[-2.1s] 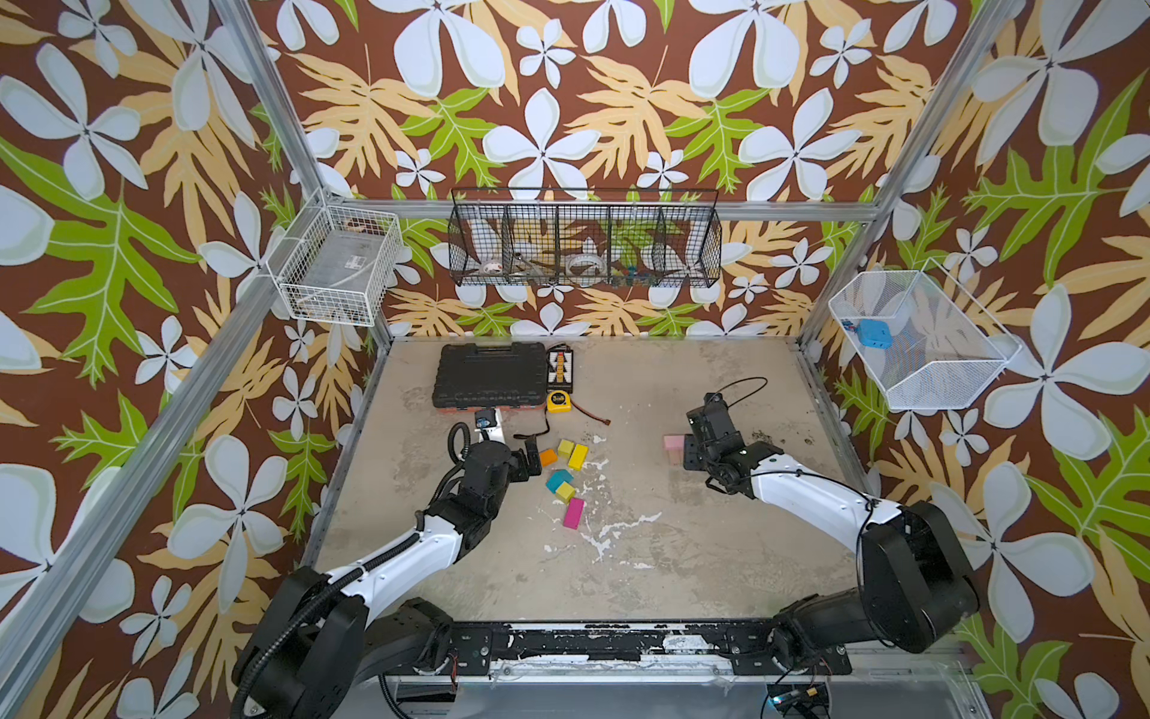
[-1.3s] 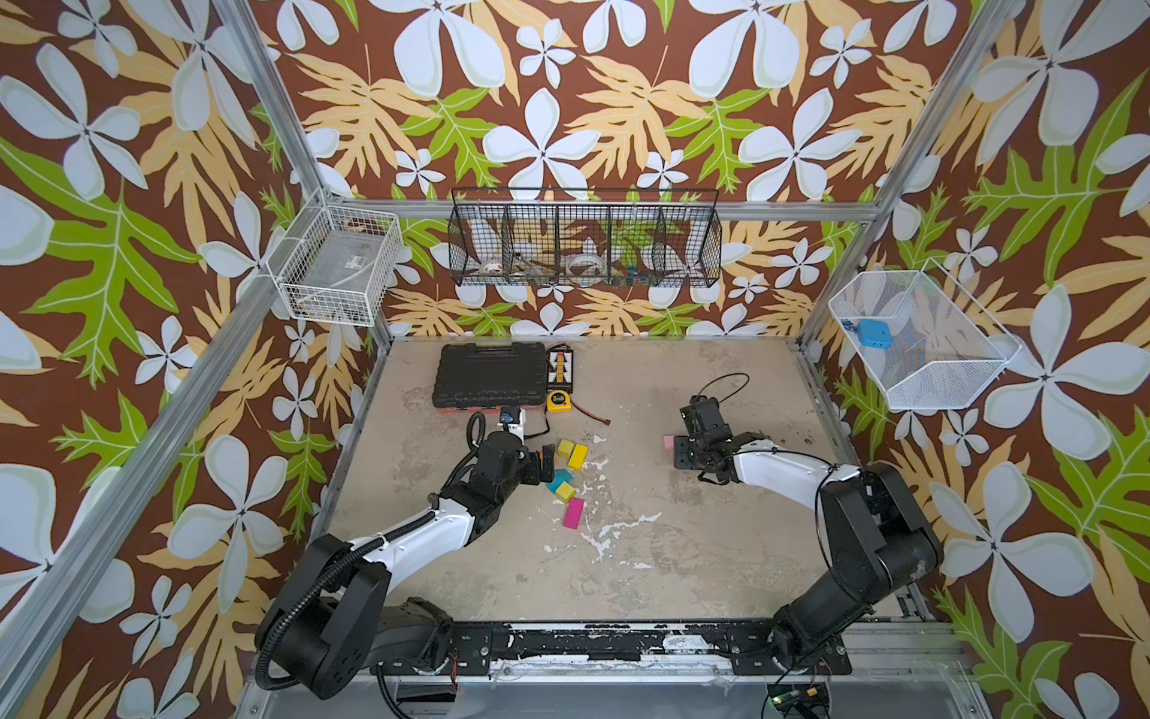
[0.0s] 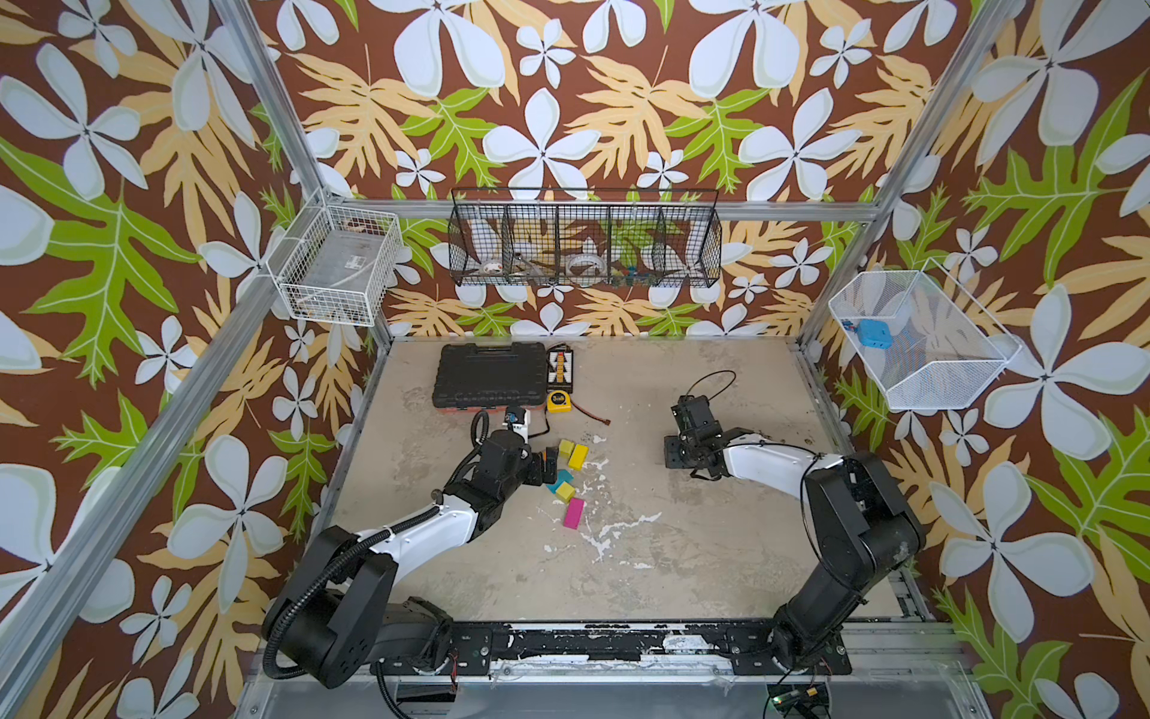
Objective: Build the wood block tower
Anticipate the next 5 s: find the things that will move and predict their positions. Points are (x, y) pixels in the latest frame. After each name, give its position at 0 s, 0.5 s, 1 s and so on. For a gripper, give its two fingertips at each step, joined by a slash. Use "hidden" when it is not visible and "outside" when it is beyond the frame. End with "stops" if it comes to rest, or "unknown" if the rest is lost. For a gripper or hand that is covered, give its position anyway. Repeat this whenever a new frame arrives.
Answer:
robot's left gripper: (513, 445)/(556, 450) (514, 446)/(556, 450) (515, 446)/(557, 451) (515, 446)/(558, 451) (516, 446)/(558, 451) (516, 447)/(558, 452) (516, 446)/(558, 451) (517, 446)/(559, 452) (518, 446)/(559, 452) (489, 442)/(534, 442) (459, 447)/(506, 439)
robot's right gripper: (667, 452)/(689, 452) (667, 452)/(689, 451) (664, 454)/(691, 453) (663, 457)/(696, 456) (677, 459)/(710, 460) (680, 464)/(707, 466) (679, 462)/(705, 463) (680, 461)/(705, 462) (681, 461)/(704, 462) (658, 452)/(693, 454) (585, 481)/(615, 473)

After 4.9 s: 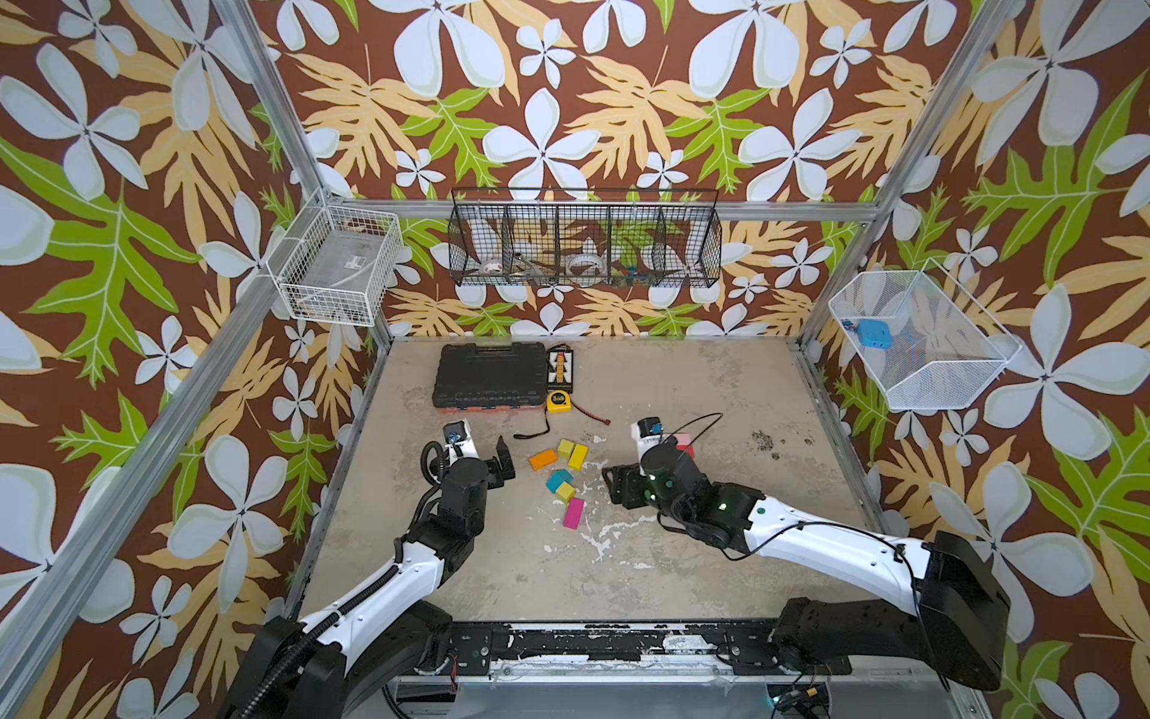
robot's left gripper: (453, 449)/(500, 440) (504, 424)/(541, 411) (490, 442)/(527, 435) (495, 431)/(533, 425) (495, 431)/(533, 424) (493, 430)/(532, 424) (497, 433)/(536, 427) (500, 432)/(538, 426) (512, 430)/(550, 424) (518, 417)/(556, 417) (515, 419)/(554, 420)
robot's right gripper: (603, 472)/(633, 467) (586, 479)/(619, 468) (583, 483)/(614, 472) (564, 515)/(592, 500) (565, 522)/(590, 509) (577, 518)/(601, 506) (573, 508)/(589, 501) (572, 506)/(582, 501) (579, 500)/(590, 495) (602, 464)/(613, 458) (691, 428)/(703, 428)

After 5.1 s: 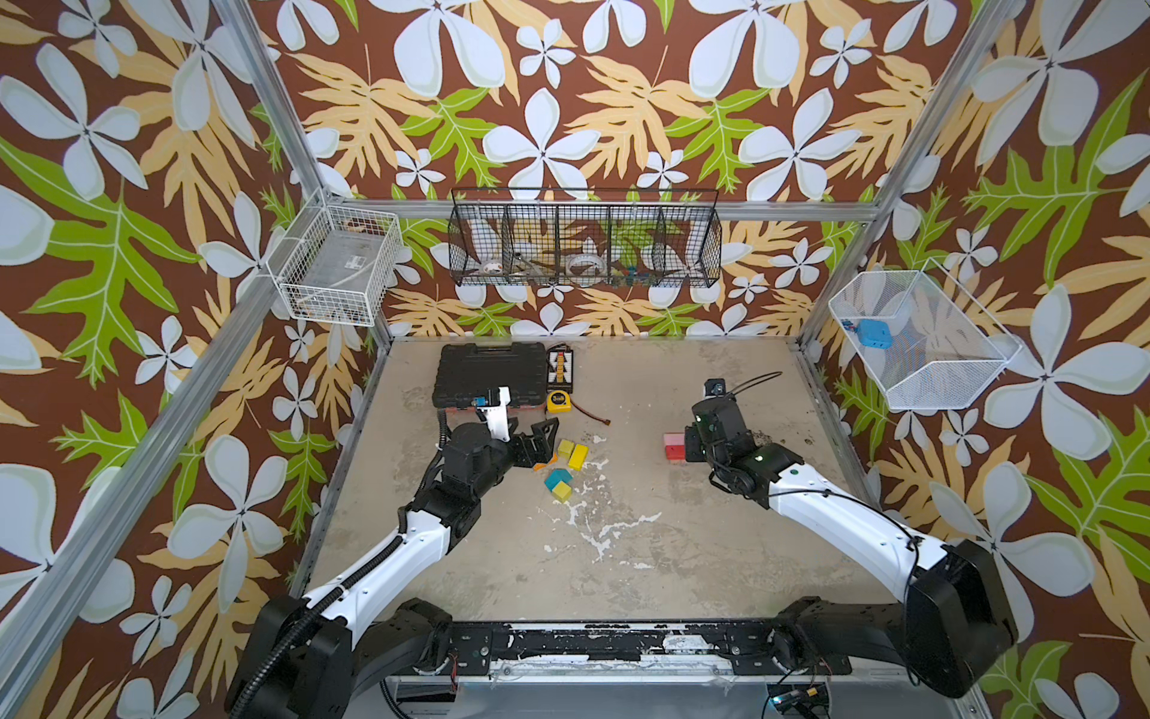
robot's right gripper: (695, 429)/(707, 429) (684, 429)/(696, 429) (675, 436)/(687, 434) stops

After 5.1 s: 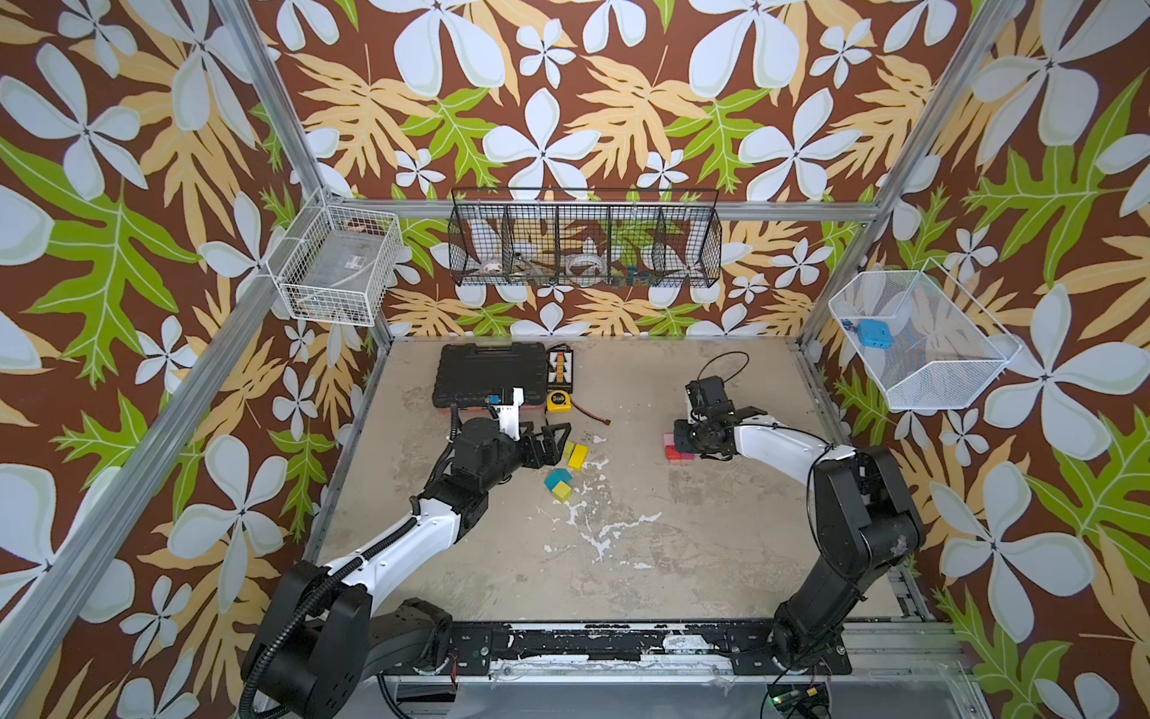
robot's left gripper: (533, 424)/(568, 426) (533, 421)/(569, 421) (536, 432)/(574, 432) (569, 455)/(591, 457) (569, 456)/(593, 460) (579, 450)/(592, 452) (569, 455)/(589, 458) (556, 455)/(595, 462) (570, 457)/(600, 464) (582, 465)/(611, 473) (592, 471)/(620, 480)
robot's right gripper: (676, 440)/(692, 440) (680, 437)/(698, 438) (692, 430)/(716, 432) stops

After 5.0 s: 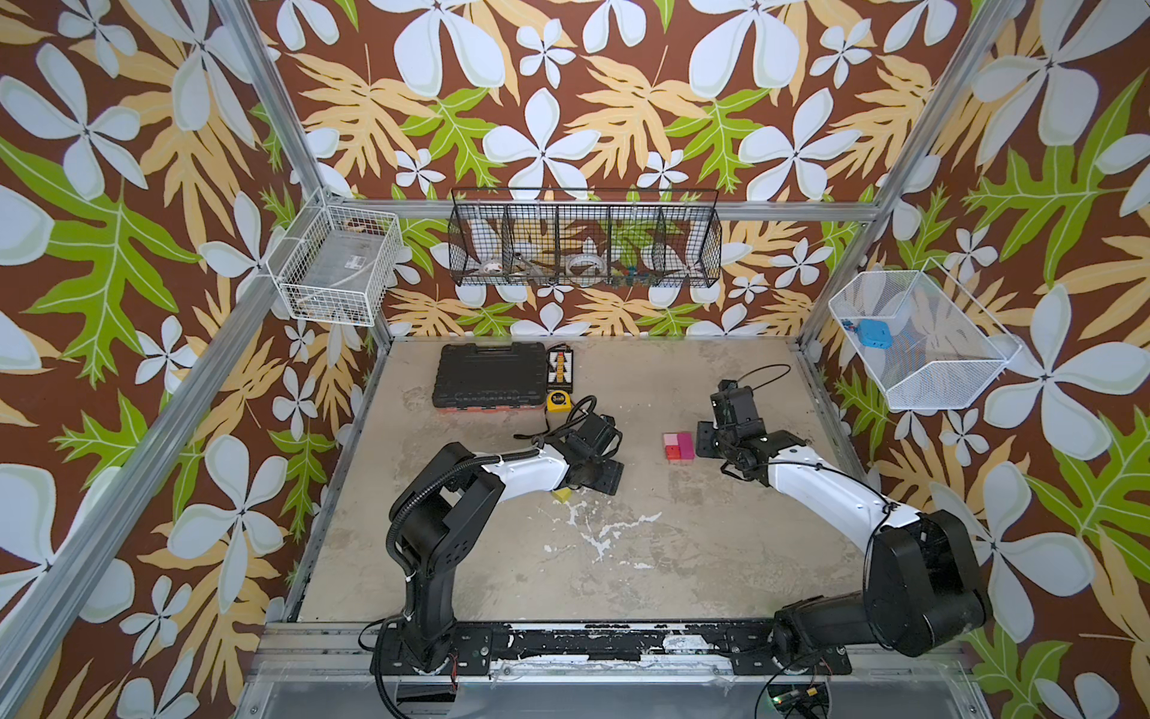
robot's left gripper: (592, 471)/(619, 480) (609, 479)/(633, 489) (598, 466)/(627, 481) (603, 457)/(632, 476) (606, 464)/(631, 482) (607, 468)/(635, 490) (609, 472)/(632, 490) (609, 471)/(630, 487) (618, 443)/(640, 460) (641, 397)/(660, 419) (640, 402)/(651, 427)
robot's right gripper: (699, 434)/(721, 436) (700, 436)/(721, 437) (699, 436)/(722, 438) (699, 436)/(721, 438) (699, 437)/(721, 438) (699, 437)/(721, 439) (698, 437)/(720, 439) (699, 436)/(721, 438) (709, 401)/(733, 407) (727, 407)/(758, 419) (726, 409)/(757, 422)

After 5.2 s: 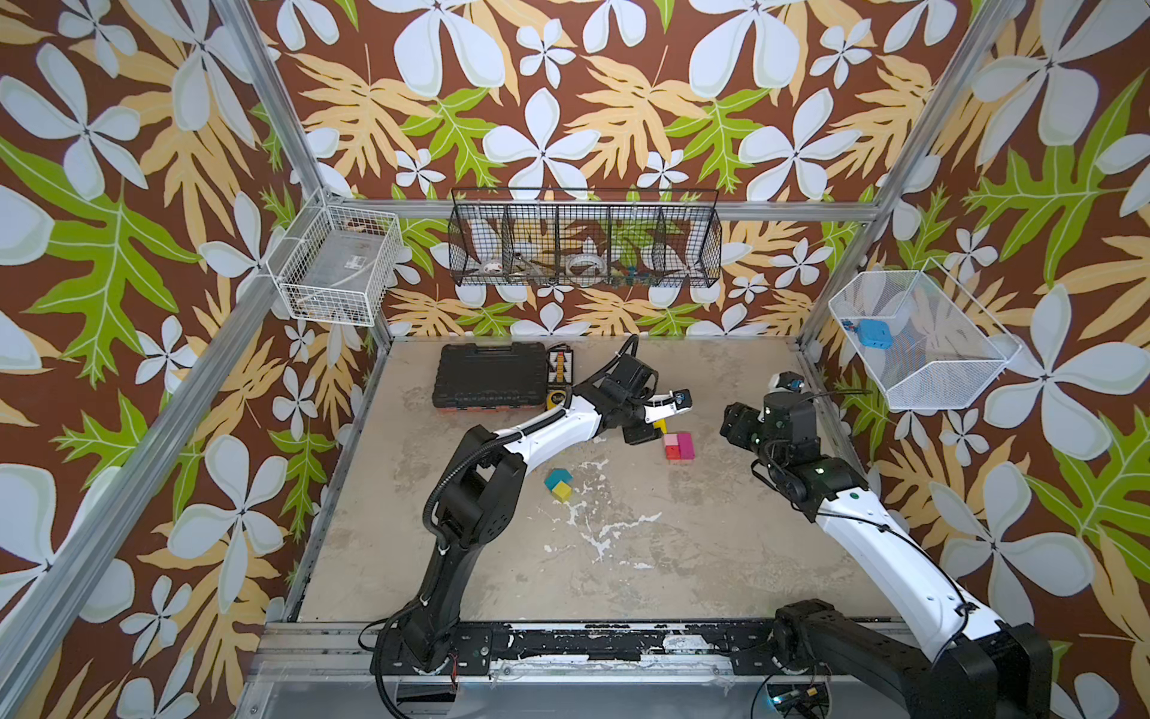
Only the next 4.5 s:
yellow block: (659, 426) (664, 436) (670, 441) (670, 442) hidden hidden hidden hidden hidden (676, 444)
robot's left gripper: (655, 408)/(661, 434) (662, 429)/(665, 454) (670, 433)/(675, 457) (671, 432)/(676, 455) (672, 434)/(677, 458) (672, 435)/(678, 459) (674, 437)/(680, 460) (674, 435)/(680, 459) (673, 422)/(684, 461) (635, 388)/(670, 422)
robot's right gripper: (727, 409)/(758, 421) (751, 419)/(778, 437) (745, 421)/(770, 439) (744, 422)/(769, 439) (744, 421)/(768, 438) (744, 420)/(768, 437) (743, 420)/(768, 437) (742, 422)/(766, 439) (737, 427)/(762, 444) (719, 453)/(737, 468)

